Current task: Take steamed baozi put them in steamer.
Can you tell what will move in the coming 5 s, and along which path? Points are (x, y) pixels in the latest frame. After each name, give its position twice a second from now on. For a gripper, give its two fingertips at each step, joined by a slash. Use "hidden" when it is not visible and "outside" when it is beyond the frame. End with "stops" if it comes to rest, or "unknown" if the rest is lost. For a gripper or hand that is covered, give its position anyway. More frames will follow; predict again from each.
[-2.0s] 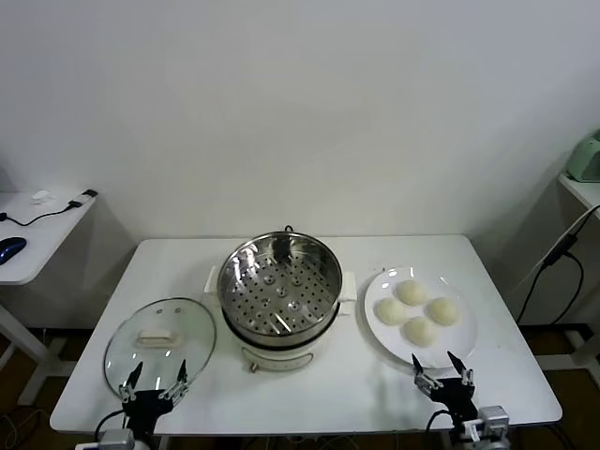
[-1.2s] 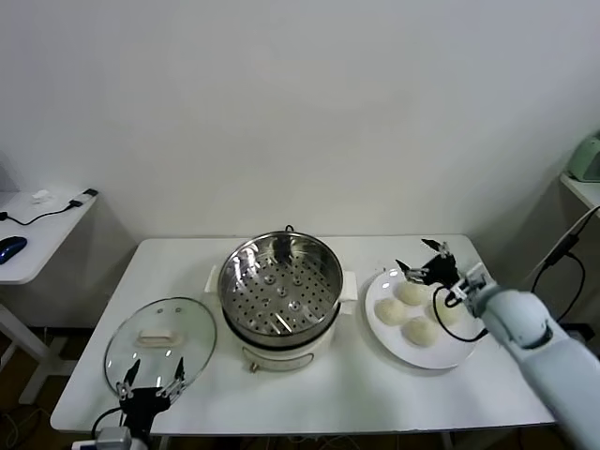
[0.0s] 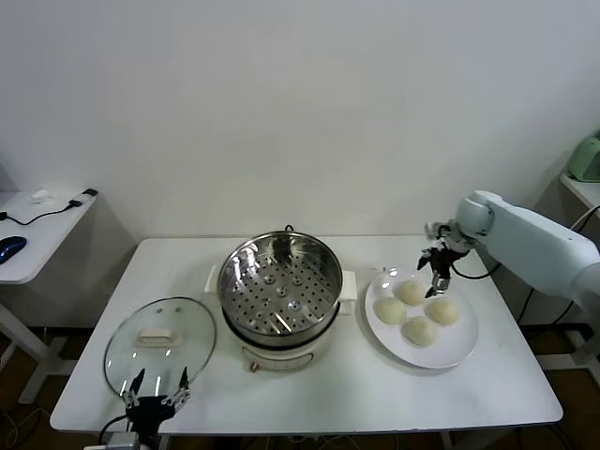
white baozi: (412, 292) (412, 292) (409, 289) (377, 242) (311, 249) (298, 256) (285, 263) stops
robot's left gripper: (142, 371)/(184, 369) (145, 373)/(186, 370) (145, 374)/(186, 372) (150, 372)/(192, 371) (152, 370)/(193, 369) (152, 372)/(193, 371) (150, 371)/(192, 369) (154, 373)/(196, 371) (153, 370)/(195, 369) (151, 372)/(193, 370) (150, 374)/(192, 372)
robot's right gripper: (418, 274)/(424, 302) (412, 280)/(417, 307) (411, 275)/(415, 295) (355, 212)/(367, 235) (298, 255)/(323, 268) (281, 259)/(307, 267) (271, 261)/(300, 269) (280, 243)/(314, 255) (375, 233)/(399, 261) (405, 278)/(415, 310) (395, 293)/(399, 323)

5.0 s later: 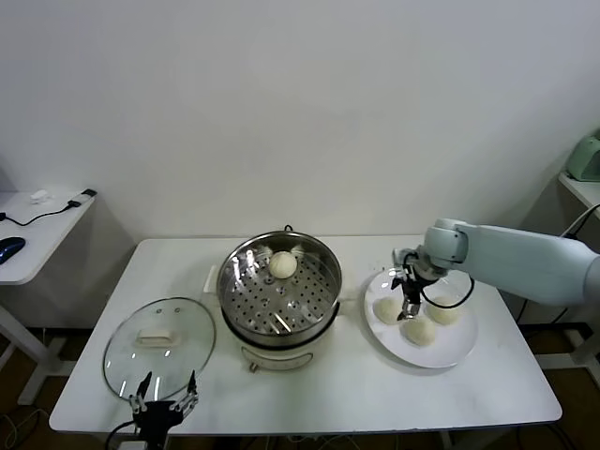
white baozi: (390, 310) (389, 309) (386, 289) (338, 230) (266, 262) (251, 285) (250, 290) stops
robot's right gripper: (395, 293)/(399, 323) (393, 297)/(395, 320) (390, 271)/(392, 292) (330, 220)/(332, 243) (270, 254)/(271, 279) (256, 274)/(256, 297) (253, 267)/(255, 300) (329, 242)/(338, 276) (410, 279)/(421, 312) (423, 306)/(432, 339) (421, 315)/(429, 346)

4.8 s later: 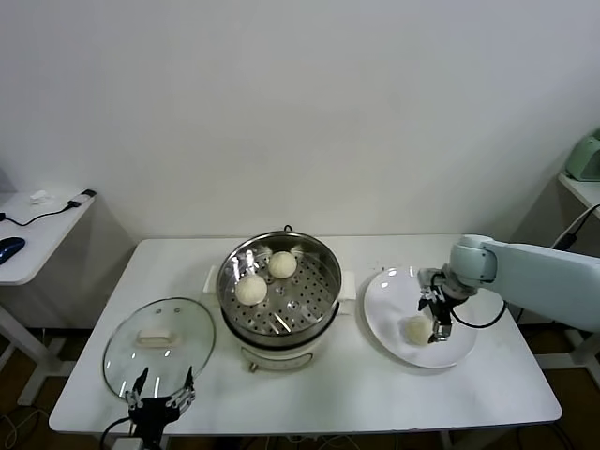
white baozi: (420, 331) (419, 330) (409, 276) (324, 250) (296, 292) (278, 317) stops
robot's right gripper: (423, 313)/(431, 345) (422, 320)/(428, 344) (404, 259)/(412, 282) (315, 245)/(338, 264) (279, 301)/(308, 308) (261, 315)/(292, 319) (276, 278)/(314, 288) (389, 229)/(414, 256) (449, 273)/(463, 304) (446, 292)/(455, 322) (442, 298)/(448, 319)

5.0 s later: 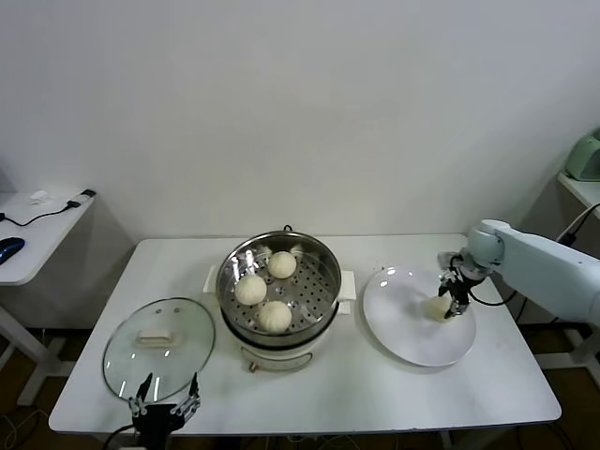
white baozi: (440, 308) (419, 262) (382, 271) (346, 280) (309, 290) stops
robot's left gripper: (150, 376)/(193, 374) (153, 374)/(197, 373) (155, 367)/(199, 367) (154, 366)/(198, 365) (155, 366)/(198, 365) (155, 363)/(199, 363) (148, 352)/(192, 350) (139, 338)/(184, 337) (132, 330)/(178, 330) (110, 321)/(154, 331) (131, 333)/(152, 349)
robot's right gripper: (442, 298)/(448, 319) (419, 250)/(425, 272) (337, 234)/(343, 259) (315, 270)/(320, 294) (308, 272)/(314, 303) (296, 225)/(296, 258) (350, 164)/(329, 190) (426, 201)/(395, 215) (451, 293)/(417, 296) (455, 331)/(420, 330) (457, 335)/(422, 333)

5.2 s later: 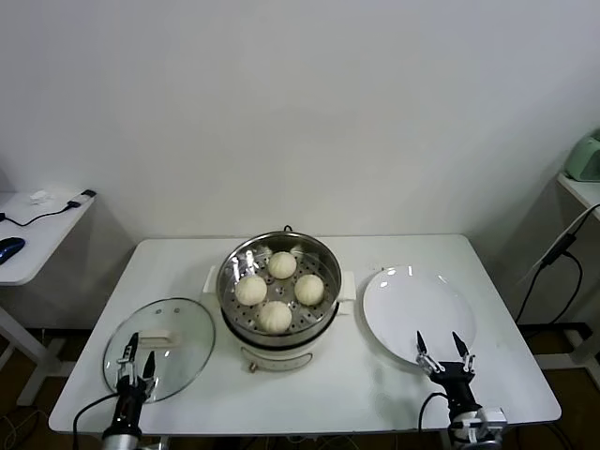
glass lid with white handle: (159, 350) (159, 350) (159, 350) (159, 350) (143, 341) (135, 296) (198, 275) (260, 280) (283, 283) (280, 285) (278, 285)
robot's left gripper: (135, 335)/(152, 352) (139, 328)/(152, 346) (143, 322)/(153, 338) (147, 326)/(150, 331) (136, 321)/(137, 323) (109, 270)/(111, 272) (177, 245)/(178, 247) (247, 248)/(248, 250) (275, 251)/(276, 254) (272, 254)/(272, 257) (270, 253)/(271, 258)
robot's right gripper: (456, 336)/(420, 334) (456, 337)/(420, 335) (452, 338)/(417, 336) (447, 336)/(412, 335) (446, 334)/(410, 333) (445, 325)/(409, 326) (440, 323)/(404, 325) (445, 329)/(408, 331) (453, 334)/(415, 334) stops

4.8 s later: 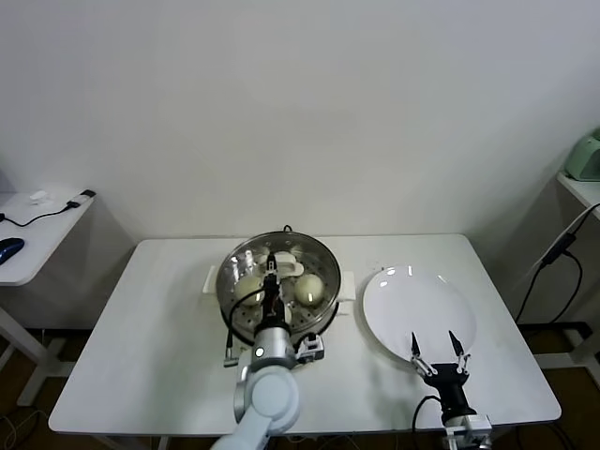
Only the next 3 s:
robot's left gripper: (269, 255)/(270, 257) (266, 250)/(269, 264) (252, 241)/(271, 267) (171, 247)/(214, 263) (140, 297)/(179, 300) (143, 314)/(181, 316) (143, 319)/(180, 320)
robot's right gripper: (453, 335)/(416, 335) (450, 332)/(412, 334) (447, 329)/(409, 330) (455, 325)/(418, 325) (458, 325)/(421, 324) (457, 327)/(420, 326) (453, 330)/(416, 329)

